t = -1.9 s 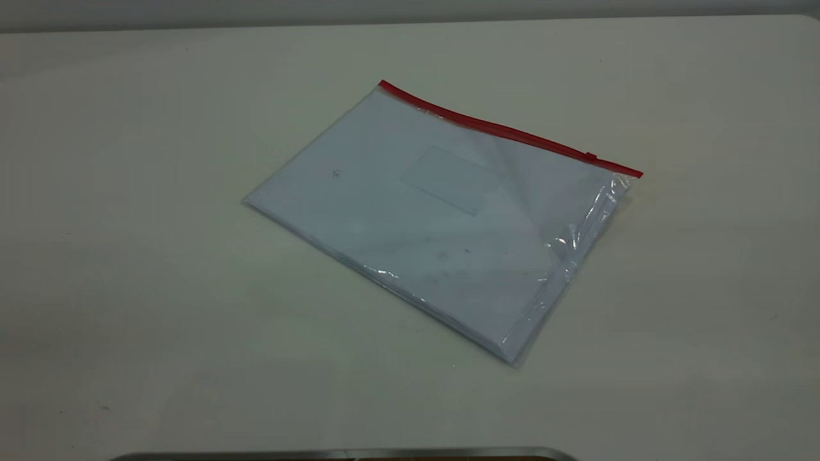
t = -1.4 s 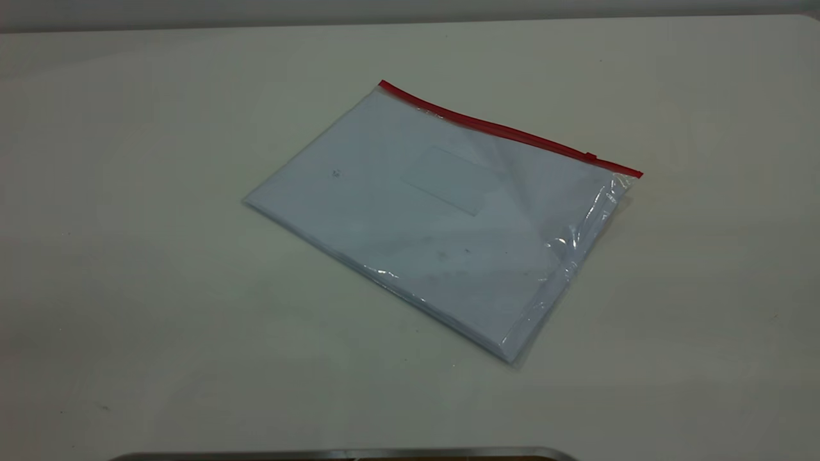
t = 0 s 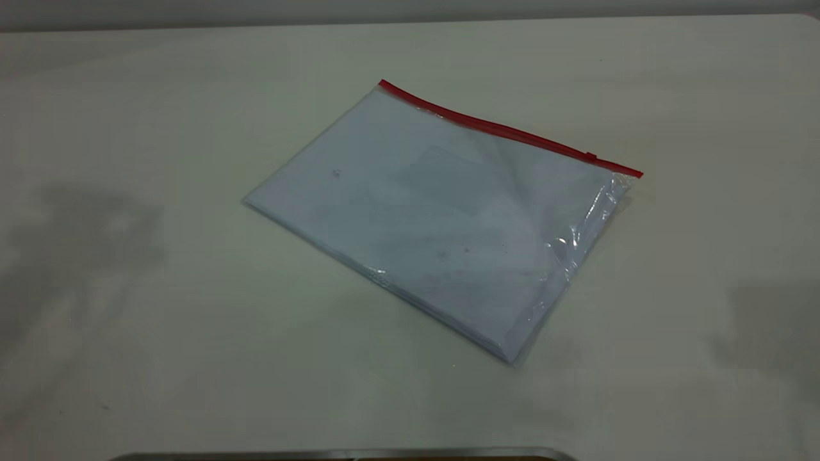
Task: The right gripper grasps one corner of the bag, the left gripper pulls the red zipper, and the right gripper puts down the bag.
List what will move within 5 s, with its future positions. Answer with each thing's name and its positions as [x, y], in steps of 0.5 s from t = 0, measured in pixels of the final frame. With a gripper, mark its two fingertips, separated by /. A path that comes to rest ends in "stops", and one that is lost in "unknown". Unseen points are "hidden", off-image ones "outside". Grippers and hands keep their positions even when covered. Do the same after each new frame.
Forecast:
clear plastic bag with red zipper: [447, 211] [447, 211] [447, 211] [447, 211] [447, 211] [443, 205] [427, 180] [363, 192] [328, 200] stops
robot's left gripper: outside outside outside outside outside outside outside/[235, 8] [348, 34]/[369, 64] [402, 46]/[420, 77] [416, 62]/[428, 84] [419, 68]/[424, 77]
robot's right gripper: outside [757, 115]/outside [644, 184]/[688, 185] [611, 188]/[643, 201] [583, 189]/[610, 206] [582, 172]/[583, 173] [549, 120]/[550, 120] [452, 111]/[452, 110] [436, 117]/[437, 115] stops

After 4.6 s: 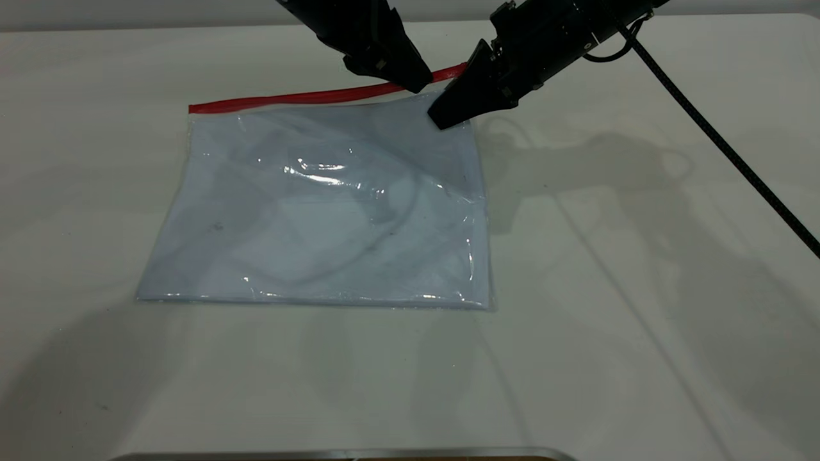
clear plastic bag with red zipper: [328, 200] [328, 200] [331, 198] [376, 192] [442, 183] [476, 188] [484, 201] stops
robot's left gripper: [416, 63]/[428, 82] [419, 68]/[424, 77] [421, 71]/[423, 74] [392, 78]/[394, 81] [334, 91]/[335, 93] [305, 100]/[306, 103] [288, 66]/[307, 86] outside outside outside outside
robot's right gripper: [436, 117]/[436, 115] [436, 117]/[437, 115] [435, 114]/[436, 113] [490, 89]/[490, 88] [562, 69]/[563, 69] [591, 72]/[593, 72] [608, 42]/[634, 37] outside outside outside outside

